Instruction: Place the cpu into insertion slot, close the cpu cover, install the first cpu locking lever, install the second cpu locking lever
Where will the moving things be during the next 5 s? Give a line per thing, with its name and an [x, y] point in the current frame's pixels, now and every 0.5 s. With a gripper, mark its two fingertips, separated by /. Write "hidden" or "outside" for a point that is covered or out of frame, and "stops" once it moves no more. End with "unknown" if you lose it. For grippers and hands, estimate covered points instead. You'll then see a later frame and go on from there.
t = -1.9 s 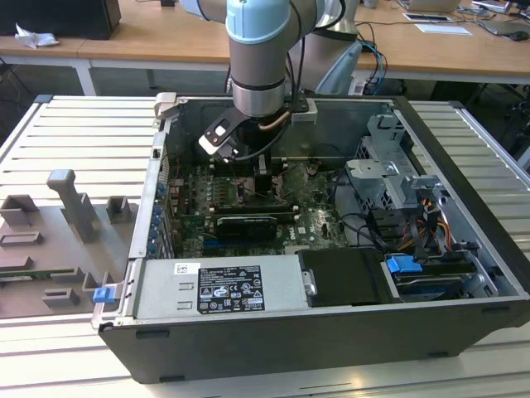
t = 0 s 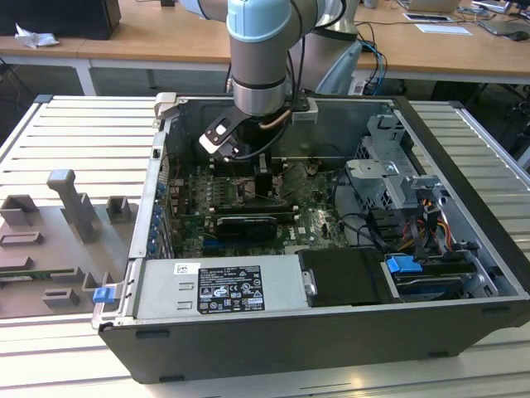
gripper: [263, 199]/[260, 180] [263, 195]/[261, 182] [262, 189]/[262, 186] [262, 186]/[262, 186] [262, 185]/[262, 184] [266, 185]/[266, 185] [266, 185]/[266, 184] [267, 178]/[267, 178] [267, 172]/[267, 172] [268, 170]/[268, 170] [268, 168]/[268, 167]

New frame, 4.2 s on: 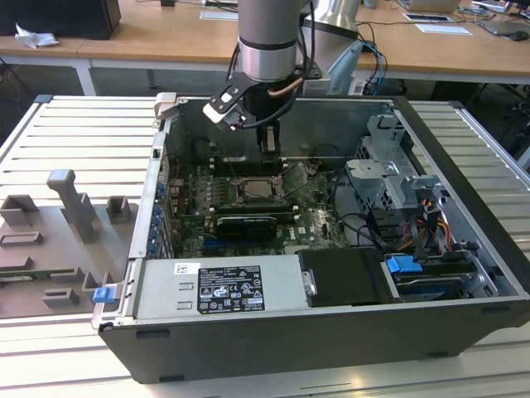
gripper: [268, 171]/[268, 171] [268, 169]/[268, 169] [268, 166]/[268, 166] [268, 163]/[268, 162] [269, 159]/[269, 158] [271, 155]/[271, 155] [275, 155]/[275, 155] [278, 155]/[278, 155] [280, 155]/[280, 154] [282, 155]/[282, 154] [285, 155]/[285, 154]

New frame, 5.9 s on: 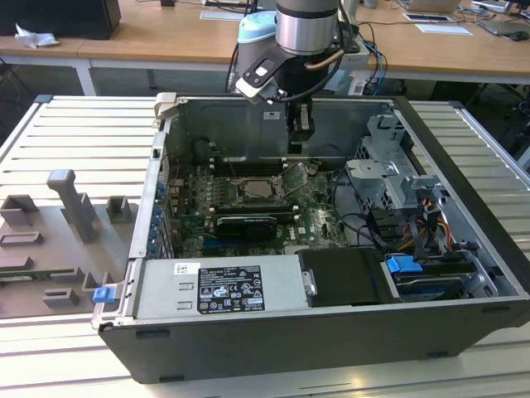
gripper: [295, 154]/[294, 154] [294, 160]/[294, 160] [297, 162]/[297, 162] [306, 163]/[306, 163] [310, 167]/[310, 167] [313, 168]/[313, 168] [315, 169]/[315, 169] [318, 171]/[318, 171] [318, 173]/[318, 173] [317, 173]/[317, 173] [313, 173]/[313, 173]

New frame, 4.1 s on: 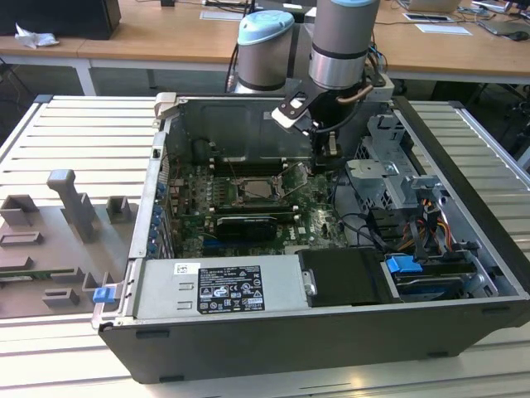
metal CPU socket cover: [292, 180] [292, 180] [290, 179] [287, 177] [285, 177] [283, 177] stops
gripper: [318, 173]/[318, 173] [316, 173]/[316, 173] [312, 173]/[312, 173] [306, 174]/[306, 173] [304, 174]/[303, 174] [302, 174]/[302, 174] [301, 174]/[301, 174] [298, 174]/[298, 174] stops

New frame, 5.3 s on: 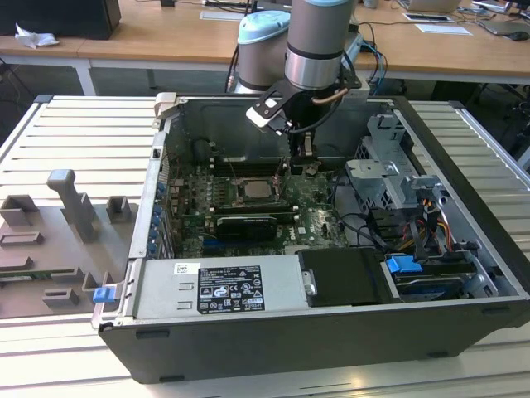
metal CPU socket cover: [279, 177] [278, 177] [278, 177] [277, 177] [277, 177] [272, 178] [267, 180] [263, 182] [259, 188] stops
gripper: [296, 175]/[296, 174] [296, 175]/[296, 175] [295, 175]/[295, 175] [293, 175]/[293, 175] [292, 175]/[292, 175] [291, 176]/[291, 175] [289, 176]/[289, 175] [286, 176]/[286, 175] [284, 176]/[284, 176] [277, 179]/[277, 178] [270, 184]/[270, 183]

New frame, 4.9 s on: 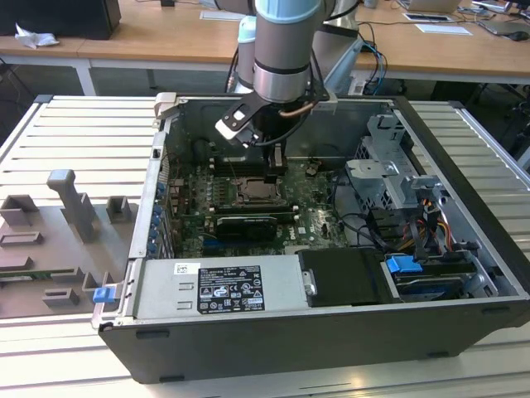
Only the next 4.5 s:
gripper: [272, 183]/[272, 183] [266, 184]/[266, 184] [263, 184]/[263, 184] [260, 185]/[260, 185] [258, 184]/[258, 184] [258, 183]/[258, 183] [258, 181]/[258, 181] [259, 170]/[259, 170] stops

